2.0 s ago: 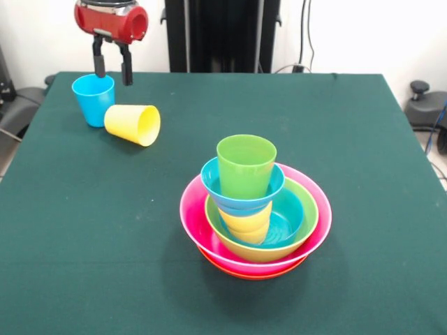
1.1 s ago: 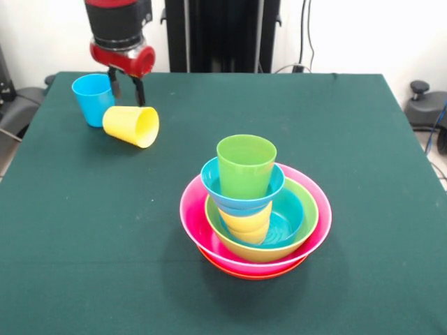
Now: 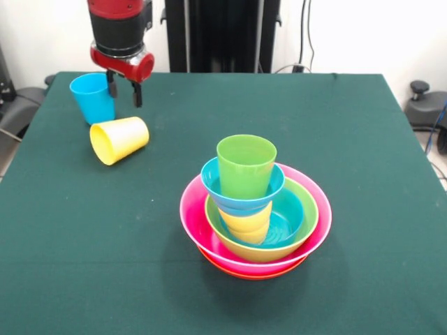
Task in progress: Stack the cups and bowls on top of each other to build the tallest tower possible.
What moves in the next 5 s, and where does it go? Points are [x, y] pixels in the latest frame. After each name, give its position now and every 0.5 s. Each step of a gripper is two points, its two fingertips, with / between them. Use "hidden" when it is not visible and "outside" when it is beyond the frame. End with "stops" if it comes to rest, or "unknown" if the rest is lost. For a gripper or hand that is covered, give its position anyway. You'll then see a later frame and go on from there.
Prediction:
blue plastic cup: [94, 98] [96, 98] [96, 98] [96, 98] [103, 97] [108, 97] [105, 98] [101, 100] [99, 102] [107, 108] [121, 119]
yellow plastic cup: [119, 140] [125, 144] [138, 152] [157, 161] [168, 163] [161, 162] [150, 158] [145, 156] [147, 157] [150, 158] [161, 161]
gripper: [137, 108]/[119, 101] [130, 90]/[113, 81] [124, 87]/[107, 77] [127, 91]/[110, 82] [140, 107]/[123, 100] [145, 109]/[127, 102] [144, 109]/[126, 102] [127, 106]/[126, 106] [117, 107]/[117, 107] [123, 110]/[123, 110] [138, 126]/[138, 126]

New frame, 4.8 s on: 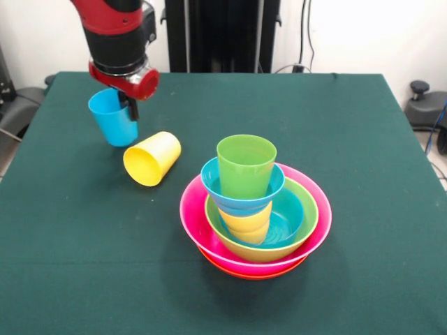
blue plastic cup: [115, 117] [132, 122] [156, 117] [173, 118] [179, 125] [169, 128] [149, 117] [132, 77] [138, 51] [169, 63] [195, 77]
yellow plastic cup: [152, 158] [176, 164] [192, 165] [191, 165] [170, 163] [144, 156] [129, 150] [127, 150] [138, 155] [153, 160] [163, 162]
gripper: [131, 120]/[131, 120] [152, 130]/[152, 130] [180, 123]/[180, 123] [202, 122]/[202, 122] [208, 133]/[208, 133] [203, 141]/[203, 141] [176, 132]/[176, 132] [159, 83]/[159, 83] [162, 48]/[162, 48] [204, 68]/[204, 68] [229, 83]/[229, 83]

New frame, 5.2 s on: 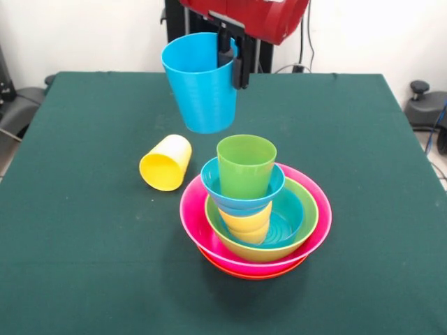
blue plastic cup: [201, 81] [207, 85] [214, 85] [223, 90] [222, 100] [228, 103] [241, 104] [244, 112] [236, 117] [249, 114] [265, 110]
yellow plastic cup: [166, 163] [159, 161] [150, 159] stops
gripper: [233, 87]/[233, 87] [240, 92]/[240, 92] [244, 92]/[244, 92] [256, 97]/[256, 97] [252, 109]/[252, 109] [259, 111]/[259, 111] [272, 107]/[272, 107] [276, 120]/[276, 120] [265, 125]/[265, 125] [275, 121]/[275, 121] [296, 116]/[296, 116]

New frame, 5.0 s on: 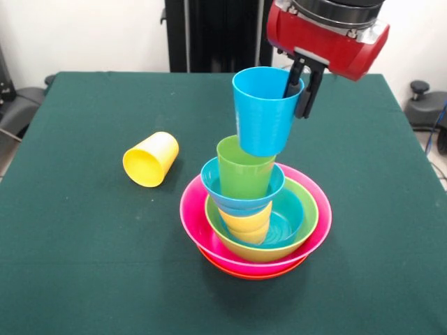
blue plastic cup: [266, 110] [272, 105] [260, 104] [250, 100] [251, 100] [254, 106] [255, 113] [257, 114] [258, 113] [252, 114] [245, 124]
gripper: [297, 116]/[297, 116] [300, 113]/[300, 113] [287, 112]/[287, 112] [277, 109]/[277, 109] [278, 109]/[278, 109] [281, 113]/[281, 113] [283, 119]/[283, 119] [286, 121]/[286, 121] [287, 120]/[287, 120] [279, 120]/[279, 120] [269, 132]/[269, 132]

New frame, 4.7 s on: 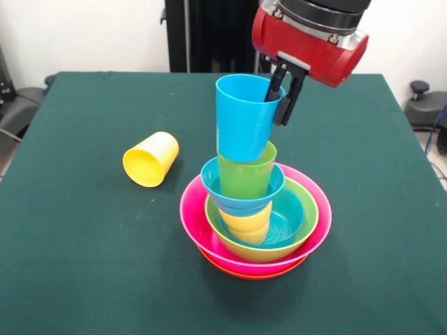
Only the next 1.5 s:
blue plastic cup: [247, 117] [243, 128] [248, 132] [250, 132]
gripper: [275, 123]/[275, 123] [269, 136]/[269, 136] [274, 139]/[274, 139] [277, 138]/[277, 138]

